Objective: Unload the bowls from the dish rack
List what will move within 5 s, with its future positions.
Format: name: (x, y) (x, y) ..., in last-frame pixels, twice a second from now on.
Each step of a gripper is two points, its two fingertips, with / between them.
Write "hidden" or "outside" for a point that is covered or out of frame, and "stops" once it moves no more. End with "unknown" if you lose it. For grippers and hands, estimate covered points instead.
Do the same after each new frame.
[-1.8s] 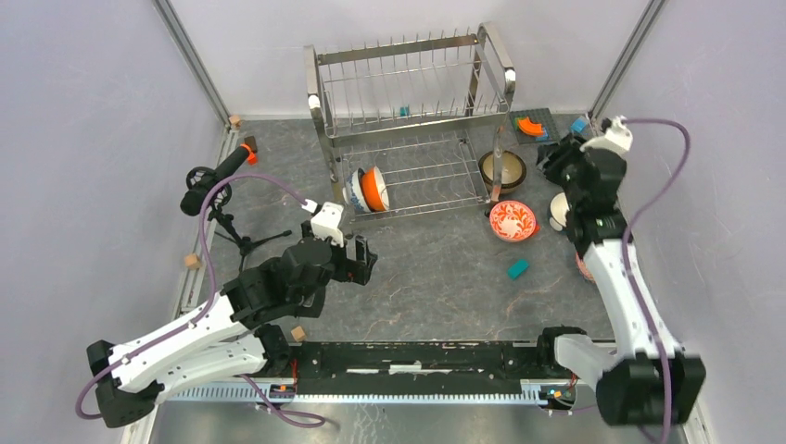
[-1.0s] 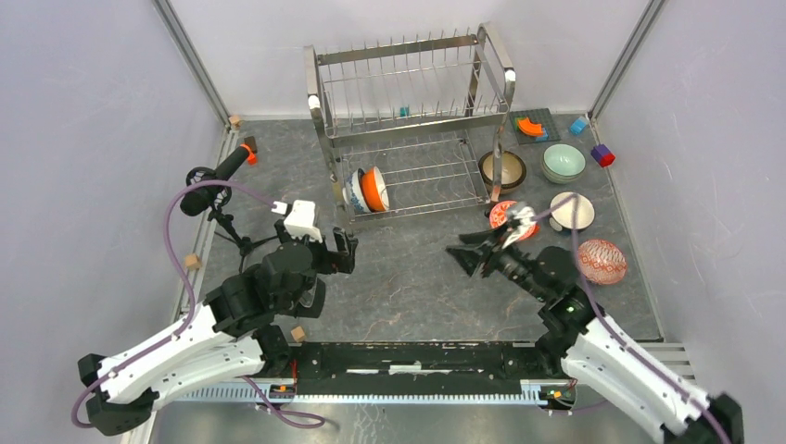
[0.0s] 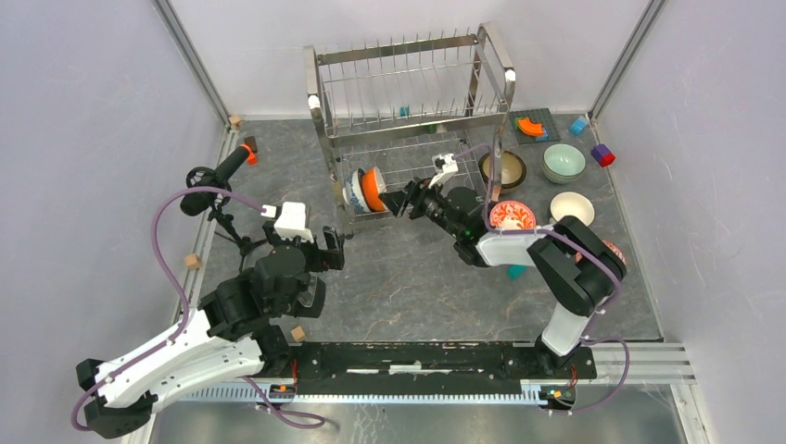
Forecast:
orange bowl with white inside: (373, 189) (373, 189) (373, 189) (373, 189) (374, 190) (376, 190) (378, 189) (379, 189) (386, 183) (394, 197) (419, 222)
robot's right gripper: (380, 194)/(397, 189) (366, 185)/(380, 182) (366, 193)/(376, 191) (371, 189)/(372, 189) (374, 186)/(376, 186) (371, 190)/(374, 190) (372, 187)/(372, 187) (382, 185)/(382, 185) (390, 176)/(390, 176) (399, 193)/(399, 193) (423, 227)/(423, 227)

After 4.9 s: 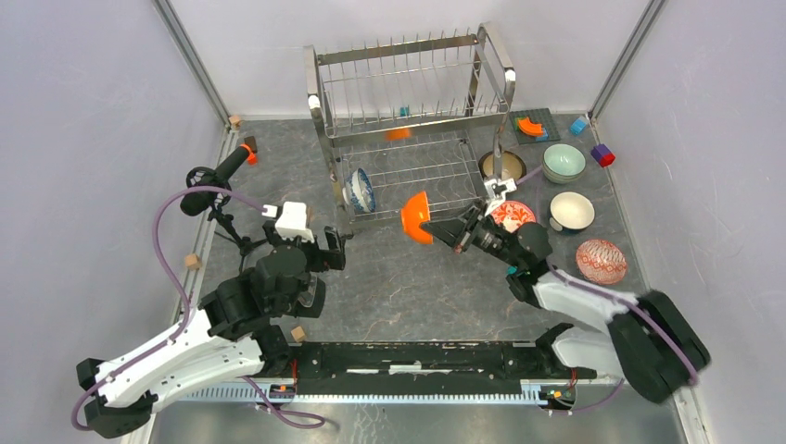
orange bowl with white inside: (418, 218) (427, 251) (437, 284) (431, 295) (423, 299) (422, 302) (407, 301) (404, 288) (405, 285) (404, 285) (422, 280)
robot's left gripper: (306, 230)/(344, 234) (335, 239)/(369, 249) (375, 263)/(405, 282) (384, 274)/(410, 293) (386, 282)/(402, 294) (400, 290)/(400, 290) (387, 288)/(387, 288) (380, 286)/(380, 286) (383, 289)/(383, 289) stops
robot's right gripper: (422, 222)/(422, 222) (431, 264)/(431, 264) (431, 309)/(431, 309) (427, 320)/(427, 320) (419, 324)/(419, 324) (414, 326)/(414, 326) (403, 335)/(411, 301) (428, 268)/(452, 257) (425, 275)/(443, 267) (422, 281)/(431, 277) (429, 274)/(429, 274)

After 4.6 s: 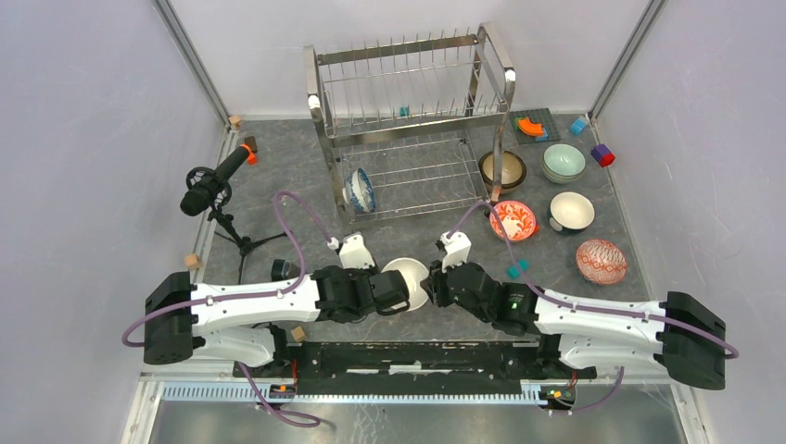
orange bowl with white inside: (404, 285) (429, 278) (455, 272) (473, 270) (479, 273) (483, 269) stops
robot's left gripper: (383, 290)/(383, 290) (386, 291)/(395, 289) (372, 280)/(408, 281) (353, 242)/(392, 251) (358, 230)/(392, 252) (341, 228)/(377, 250) (342, 228)/(377, 250) (343, 228)/(378, 251) (344, 229)/(378, 251) (344, 229)/(378, 251) (320, 221)/(359, 237)
robot's right gripper: (423, 281)/(428, 278) (432, 275)/(432, 275) (464, 265)/(464, 265) (500, 268)/(500, 268) (503, 271)/(503, 271) (505, 269)/(505, 269) (500, 276)/(506, 276) (494, 276)/(507, 277) (490, 276)/(510, 276) (490, 260)/(514, 258) (451, 241)/(463, 231)

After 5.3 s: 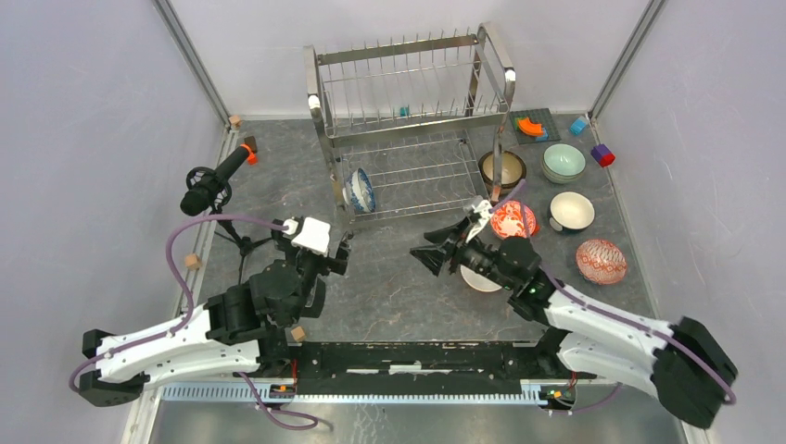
blue and white patterned bowl: (359, 190) (359, 190) (359, 190) (359, 190) (359, 190) (361, 191) (364, 191) (366, 189) (373, 189) (407, 220) (441, 243)
robot's left gripper: (306, 217)/(347, 231) (304, 215)/(345, 229) (309, 216)/(349, 231) (309, 216)/(349, 231) (311, 217)/(350, 232) (312, 217)/(351, 232) (312, 217)/(351, 232) (312, 217)/(351, 232) (306, 216)/(346, 230) (309, 217)/(350, 232) (351, 231)/(386, 252)
robot's right gripper: (412, 247)/(424, 233) (371, 205)/(387, 194) (351, 197)/(366, 188) (350, 193)/(362, 188) (348, 194)/(351, 192) (355, 189)/(355, 189) (359, 185)/(359, 185) (360, 178)/(360, 178) (371, 184)/(371, 184) (404, 237)/(404, 237) (430, 264)/(431, 263)

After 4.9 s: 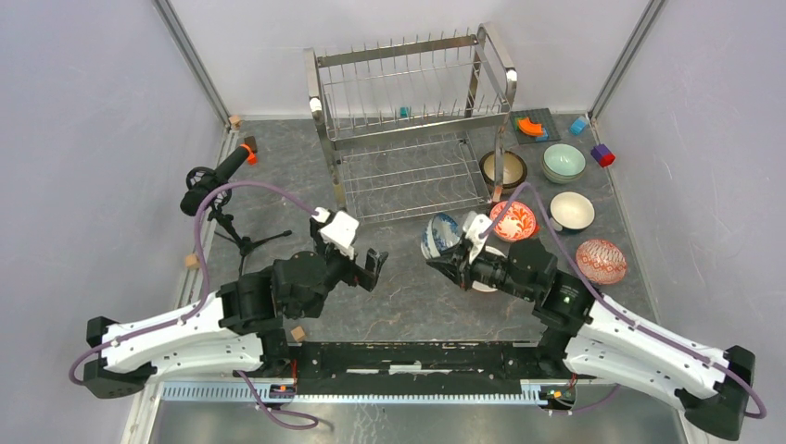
blue and white patterned bowl: (442, 238) (436, 283) (431, 288) (430, 289) (428, 290) (423, 296) (409, 300) (399, 286) (391, 285) stops
robot's left gripper: (351, 230)/(386, 252) (372, 248)/(402, 268) (387, 273)/(418, 292) (387, 274)/(411, 287) (398, 277)/(407, 282) (405, 284)/(405, 284) (392, 289)/(392, 289) (378, 278)/(378, 278) (370, 280)/(370, 280) (370, 289)/(370, 289) (372, 289)/(372, 289)
robot's right gripper: (428, 258)/(428, 257) (426, 308)/(426, 307) (421, 312)/(421, 311) (420, 309)/(420, 308) (417, 309)/(417, 308) (415, 314)/(415, 313) (401, 343)/(407, 304) (404, 333)/(423, 293) (424, 260)/(457, 244) (422, 272)/(445, 261) (411, 280)/(426, 272)

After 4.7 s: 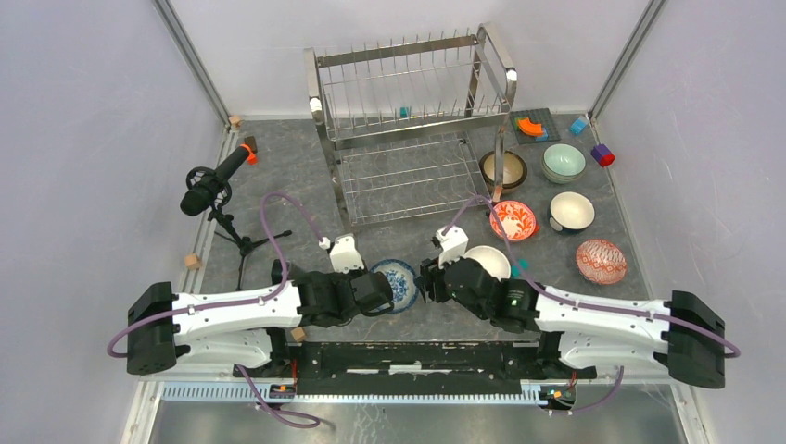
blue and white patterned bowl: (392, 286) (393, 286) (394, 285) (400, 284) (412, 283) (413, 280) (411, 277) stops
robot's left gripper: (371, 289)/(371, 289) (372, 289)/(372, 289) (372, 289)/(372, 289) (364, 289)/(387, 284) (360, 245)/(393, 257) (339, 231)/(371, 248) (329, 228)/(362, 243) stops
robot's right gripper: (416, 278)/(433, 269) (411, 278)/(425, 272) (409, 277)/(415, 274) (418, 277)/(418, 277) (429, 263)/(429, 263) (427, 267)/(427, 267) (425, 264)/(425, 264) (423, 263)/(424, 263) (418, 265)/(425, 260) (418, 266)/(426, 261) (416, 270)/(431, 260)

